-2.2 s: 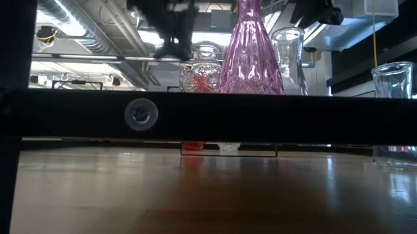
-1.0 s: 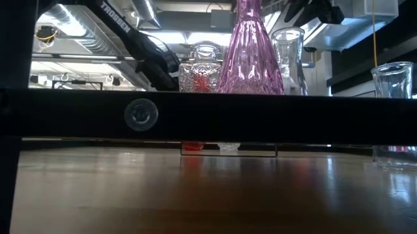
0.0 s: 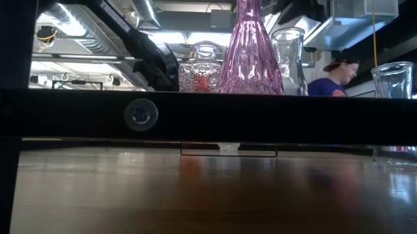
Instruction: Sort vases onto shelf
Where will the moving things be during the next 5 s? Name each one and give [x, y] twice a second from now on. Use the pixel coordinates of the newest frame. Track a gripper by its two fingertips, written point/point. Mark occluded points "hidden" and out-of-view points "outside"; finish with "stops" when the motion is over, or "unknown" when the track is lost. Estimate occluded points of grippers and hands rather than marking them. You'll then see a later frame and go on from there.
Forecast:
red glass vase: [193, 121] [197, 70] [203, 44] [208, 40] [211, 37] [211, 37] [210, 38] [210, 38] [219, 46] [222, 27] [254, 5]
robot's left gripper: [186, 115]/[186, 114] [184, 56]/[184, 56] [191, 34]/[191, 33] [200, 24]/[201, 23] [200, 28]/[200, 27] [200, 28]/[200, 27] [200, 28]/[200, 26] [200, 27]/[201, 23] [195, 19]/[196, 13] [188, 21]/[189, 16] [188, 23]/[189, 18]
robot's right gripper: [276, 16]/[280, 25] [238, 8]/[242, 23] [211, 17]/[215, 31] [197, 16]/[200, 29] [201, 28]/[202, 37] [200, 29]/[201, 37] [198, 29]/[199, 34] [200, 30]/[201, 35] [210, 40]/[211, 44] [205, 18]/[207, 23] outside

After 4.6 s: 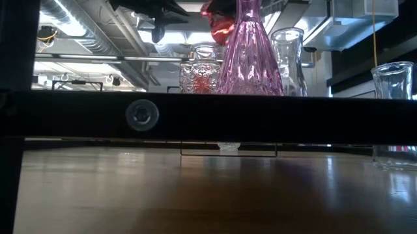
red glass vase: [223, 23] [262, 0] [289, 18] [293, 59] [294, 81] [292, 92] [291, 101] hidden hidden hidden hidden
robot's left gripper: [188, 21]/[189, 16] [188, 24]/[189, 19] [188, 27]/[189, 23] [190, 29]/[192, 25] stops
robot's right gripper: [210, 13]/[211, 17] outside [286, 4]/[284, 11] [288, 44]/[287, 50] [282, 68]/[280, 73] [272, 86]/[271, 90] [265, 91]/[264, 94] [266, 93]/[264, 99] [261, 86]/[258, 93] [260, 87]/[258, 94] [261, 88]/[259, 97]

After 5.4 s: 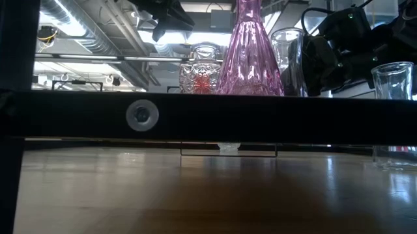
robot's left gripper: [192, 29]/[194, 25] [192, 29]/[194, 25] [191, 31]/[193, 27] [178, 44]/[179, 40] [81, 8]/outside outside outside outside outside outside outside
robot's right gripper: [262, 86]/[258, 100] [262, 70]/[259, 89] [261, 29]/[256, 56] outside/[271, 10] outside/[313, 14] [314, 27]/[312, 46] [316, 25]/[314, 44] stops

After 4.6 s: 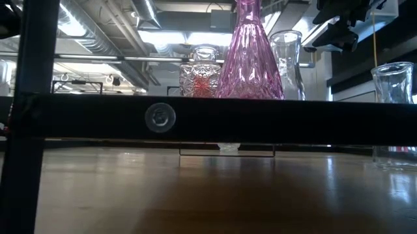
pink ribbed cylindrical vase: hidden hidden hidden [55, 89] [144, 42] [170, 52] [185, 67] [189, 73] [193, 78] [192, 81] [189, 82]
robot's left gripper: outside outside outside [51, 67]/[16, 52] [152, 20]/[129, 7] [169, 29]/[146, 23] [171, 54]/[149, 45] [192, 55]/[170, 46] [201, 66]/[176, 56] [201, 69]/[174, 60] [203, 49]/[176, 37]
robot's right gripper: [316, 24]/[315, 44] [315, 24]/[314, 44] [315, 25]/[314, 45] [317, 22]/[316, 43] [326, 20]/[323, 43] [327, 19]/[324, 42] [331, 20]/[328, 44] [336, 19]/[333, 44] stops

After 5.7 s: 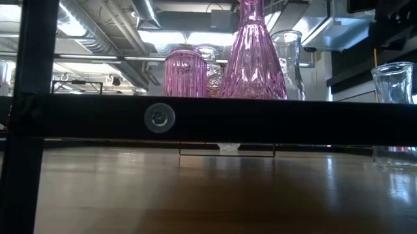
clear wavy round vase: hidden hidden hidden hidden hidden [365, 0] [334, 0] [310, 25] [289, 36] [297, 32] [304, 28]
robot's left gripper: outside [99, 15]/outside [95, 22]/outside [81, 14]/outside [89, 17]/outside [93, 18]/outside [95, 17]/outside [78, 9]/outside [61, 3]/outside [62, 3]/outside [65, 4]/outside
robot's right gripper: [385, 17]/[377, 45] outside outside outside outside outside outside outside outside outside outside

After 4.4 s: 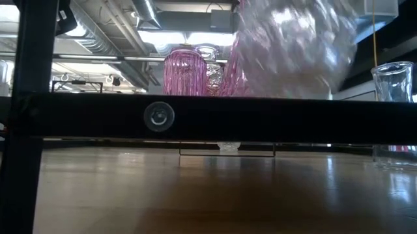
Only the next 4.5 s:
clear wavy round vase: [296, 34] [304, 26] [306, 38] [303, 45] [302, 45] [294, 42] stops
robot's left gripper: [61, 3]/outside [64, 4]/outside [68, 5]/outside [67, 5]/outside [67, 5]/outside [74, 7]/outside [87, 6]/outside [104, 12]/outside outside [187, 4]/outside

